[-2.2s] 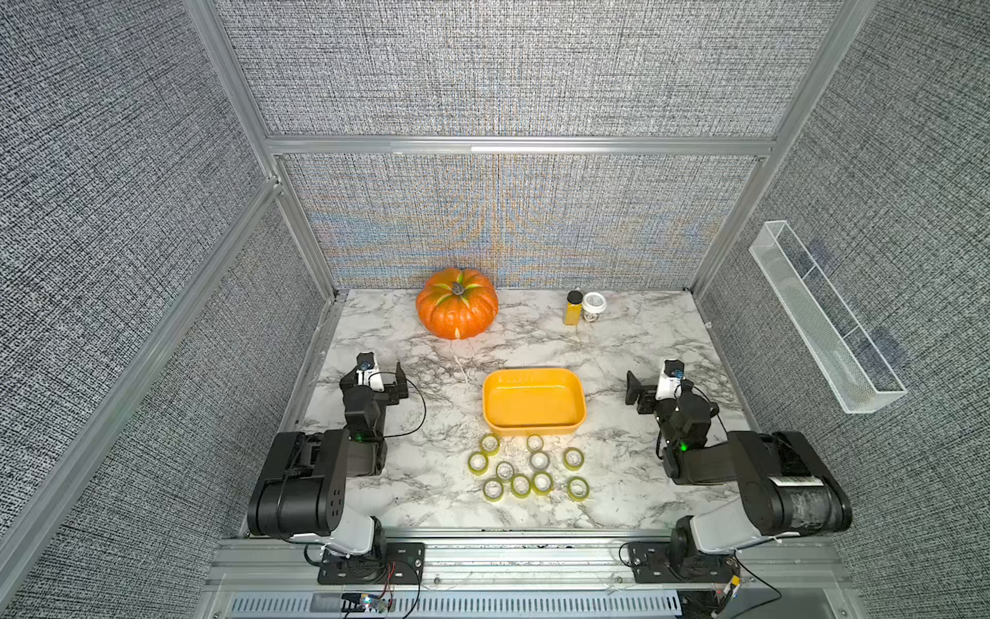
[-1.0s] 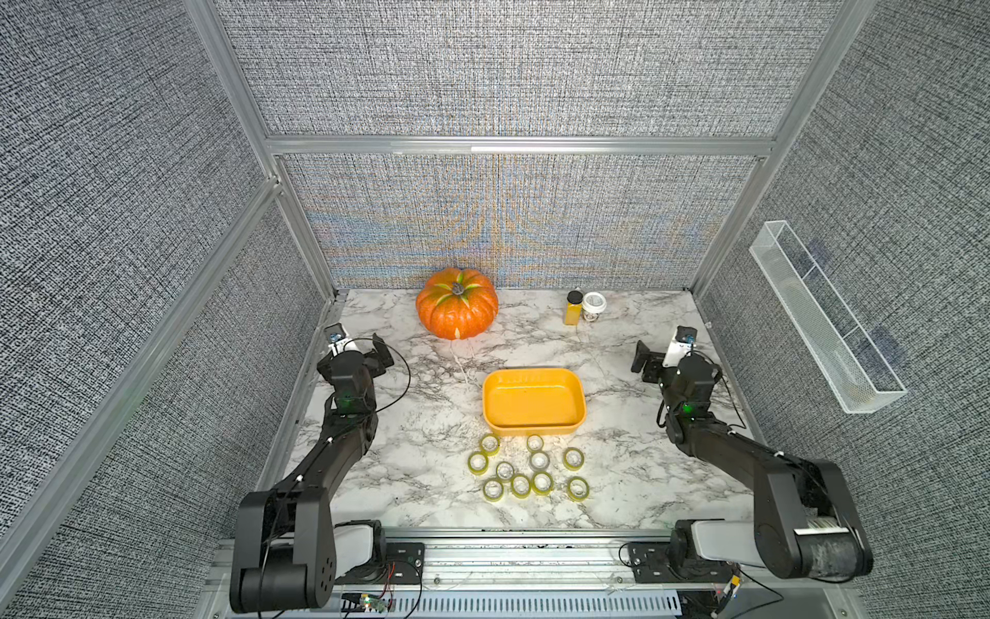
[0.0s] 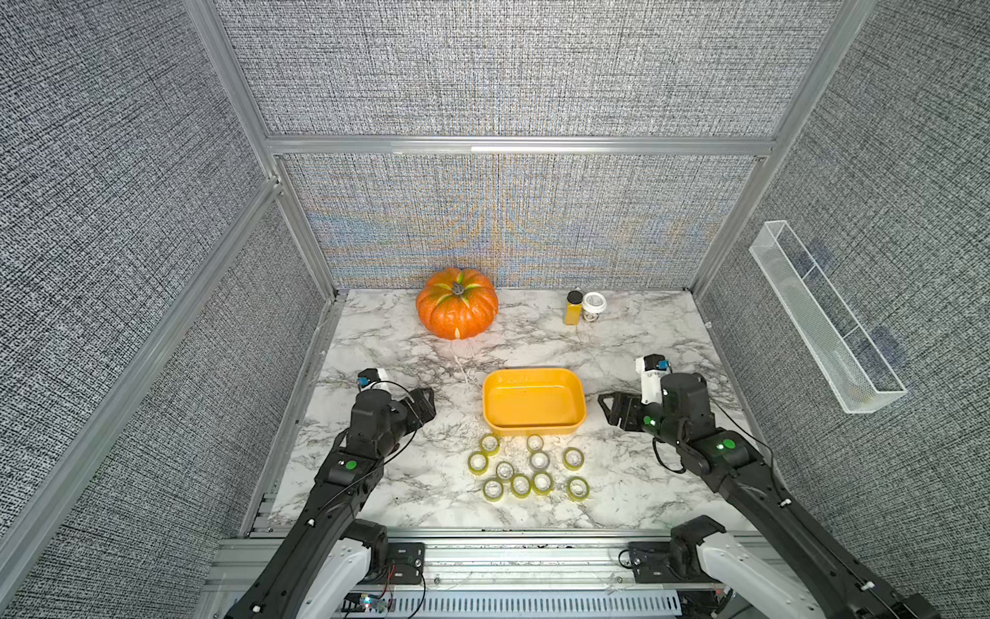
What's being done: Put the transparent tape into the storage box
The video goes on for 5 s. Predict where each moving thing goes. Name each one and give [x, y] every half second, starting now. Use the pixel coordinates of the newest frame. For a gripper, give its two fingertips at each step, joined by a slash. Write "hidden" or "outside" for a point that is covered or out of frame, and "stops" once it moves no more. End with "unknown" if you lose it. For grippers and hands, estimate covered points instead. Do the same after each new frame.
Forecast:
transparent tape roll: [572, 458] hidden hidden hidden hidden hidden hidden hidden hidden [500, 401] [500, 401]
robot's left gripper: [402, 406]/[432, 391] [435, 429]/[467, 419] [461, 432]/[496, 429] [442, 428]/[480, 421] [433, 430]/[472, 421] [426, 426]/[466, 417] [421, 407]/[461, 395] [415, 407]/[452, 392] [423, 412]/[459, 399] [452, 421]/[488, 412] [458, 420]/[494, 412]
robot's right gripper: [599, 397]/[626, 400] [581, 434]/[605, 433] [567, 461]/[585, 458] [555, 464]/[571, 460] [560, 468]/[573, 464] [567, 460]/[570, 459] [551, 407]/[555, 406] [498, 402]/[502, 400] [487, 396]/[509, 389] [534, 402]/[557, 393] [565, 444]/[584, 438]

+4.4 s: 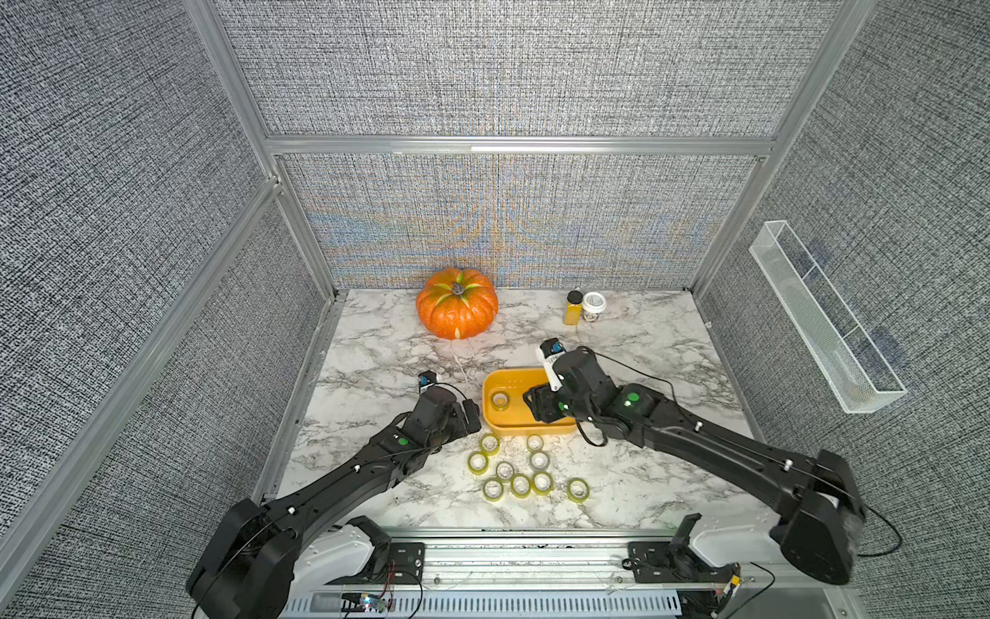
transparent tape roll: [577, 489] [577, 489] [577, 489] [577, 489] [574, 484] [575, 478] [578, 465] [569, 435] [546, 388] [535, 388] [533, 401]
robot's left gripper: [443, 419]/[478, 409] [459, 420]/[495, 412] [442, 421]/[478, 410] [439, 422]/[476, 411] [439, 409]/[476, 399] [436, 411]/[474, 400] [434, 408]/[472, 397] [430, 406]/[469, 395] [450, 388]/[489, 380] [441, 398]/[479, 389] [439, 404]/[477, 394]
robot's right gripper: [523, 397]/[546, 388] [562, 436]/[582, 430] [571, 473]/[588, 469] [575, 485]/[590, 482] [573, 479]/[588, 477] [580, 477]/[592, 476] [585, 469]/[589, 468] [576, 433]/[580, 432] [547, 388]/[551, 387] [538, 389]/[542, 389] [529, 401]/[544, 397]

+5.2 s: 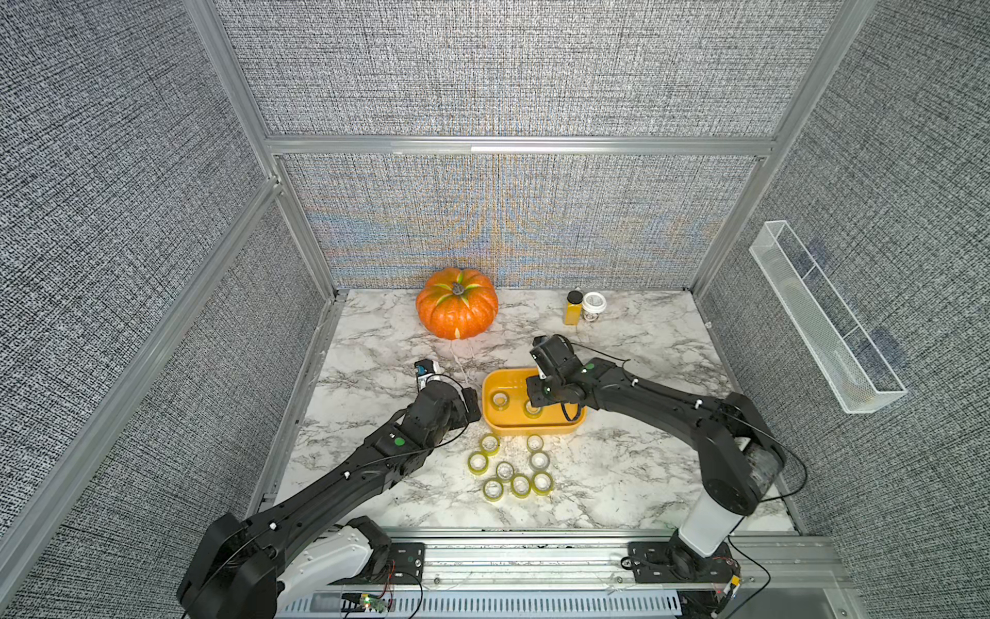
robot's left gripper: [437, 403]/[475, 393] [430, 418]/[467, 407] [438, 423]/[474, 411] [438, 420]/[473, 408] [424, 422]/[460, 408] [426, 422]/[462, 408] [425, 420]/[461, 407] [423, 423]/[460, 410] [429, 422]/[466, 410] [428, 421]/[464, 409] [443, 402]/[479, 392]
robot's right gripper: [528, 392]/[547, 388] [546, 416]/[564, 409] [552, 464]/[569, 458] [528, 470]/[544, 462] [519, 467]/[535, 459] [544, 469]/[560, 462] [527, 464]/[544, 457] [545, 463]/[562, 456] [544, 471]/[561, 465] [557, 465]/[559, 464] [552, 430]/[556, 429]

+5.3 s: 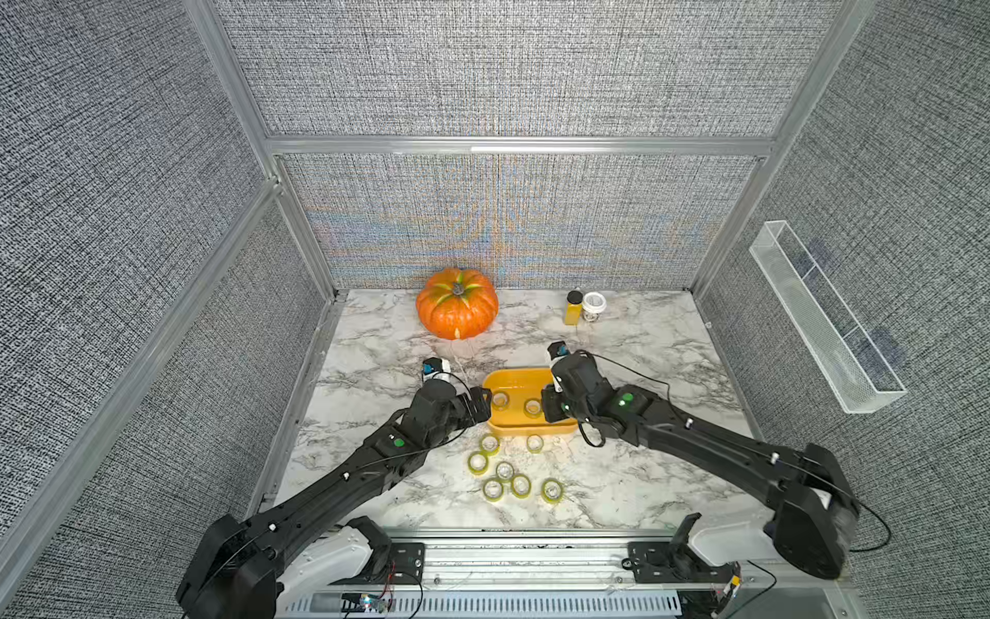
robot's left gripper: [455, 402]/[490, 393] [448, 405]/[483, 394] [435, 413]/[471, 402] [428, 425]/[464, 413] [450, 420]/[486, 411] [447, 416]/[483, 406] [445, 413]/[481, 404] [439, 416]/[476, 407] [437, 414]/[473, 404] [443, 397]/[478, 386] [437, 414]/[472, 403]
robot's right gripper: [542, 394]/[546, 393] [544, 391]/[547, 390] [540, 385]/[560, 380] [551, 451]/[567, 443] [551, 495]/[566, 486] [565, 471]/[582, 466] [551, 483]/[568, 475] [543, 490]/[558, 482] [546, 465]/[550, 463] [517, 398]/[521, 396] [502, 400]/[517, 394]

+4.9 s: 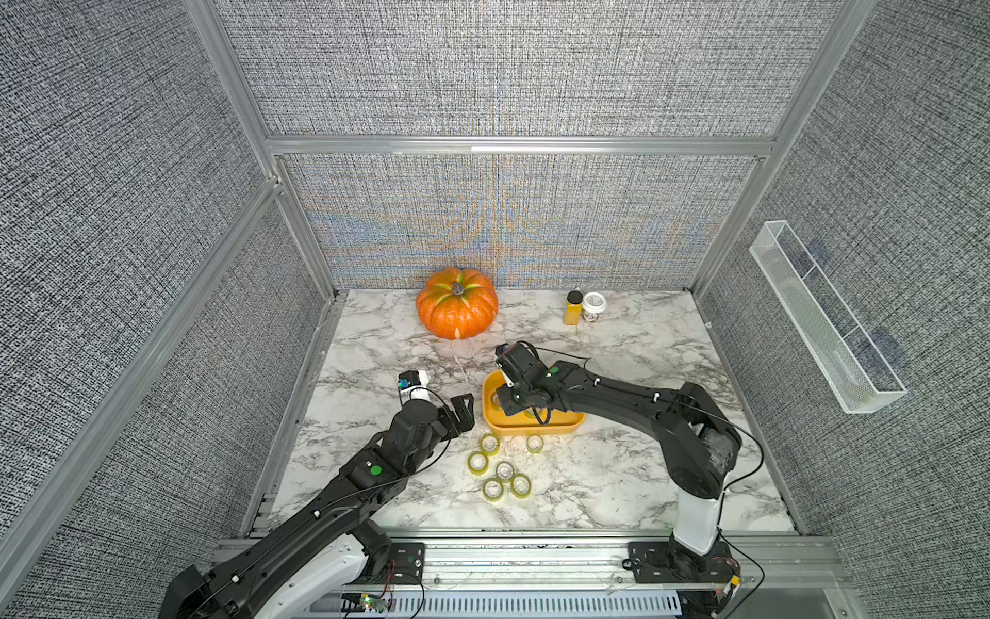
robot's left gripper: [437, 408]/[472, 397] [439, 422]/[473, 411] [443, 452]/[476, 441] [450, 467]/[483, 455] [467, 466]/[500, 457] [466, 449]/[498, 439] [453, 448]/[487, 436] [450, 443]/[485, 432] [445, 438]/[481, 425] [438, 439]/[473, 426] [438, 424]/[475, 413]
robot's right gripper: [505, 398]/[510, 395] [507, 393]/[529, 385] [522, 447]/[541, 441] [506, 468]/[525, 461] [548, 467]/[569, 462] [541, 446]/[562, 444] [541, 447]/[561, 445] [561, 450]/[582, 448] [532, 453]/[549, 447] [542, 455]/[548, 453] [546, 444]/[549, 443]

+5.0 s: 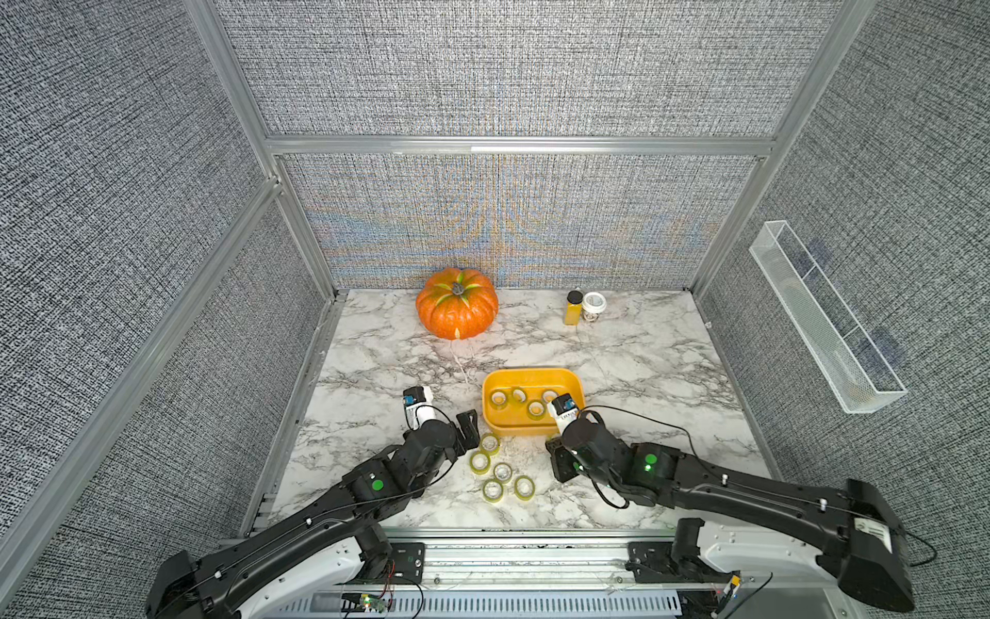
transparent tape roll: [503, 472] [503, 472] [503, 472] [503, 472] [503, 472] [508, 472] [536, 471] [543, 469] hidden hidden hidden
robot's left gripper: [438, 424]/[475, 413] [446, 400]/[483, 390] [441, 407]/[478, 396] [434, 418]/[470, 406] [430, 433]/[464, 419] [428, 436]/[463, 421] [433, 437]/[468, 423] [443, 429]/[478, 417] [432, 430]/[467, 417] stops
robot's right gripper: [546, 444]/[549, 443] [541, 395]/[543, 395] [527, 392]/[538, 388] [522, 396]/[535, 392] [502, 424]/[515, 419] [504, 469]/[517, 461] [529, 468]/[543, 461] [546, 465]/[561, 458] [529, 472]/[544, 465] [535, 469]/[543, 465] [542, 446]/[546, 444]

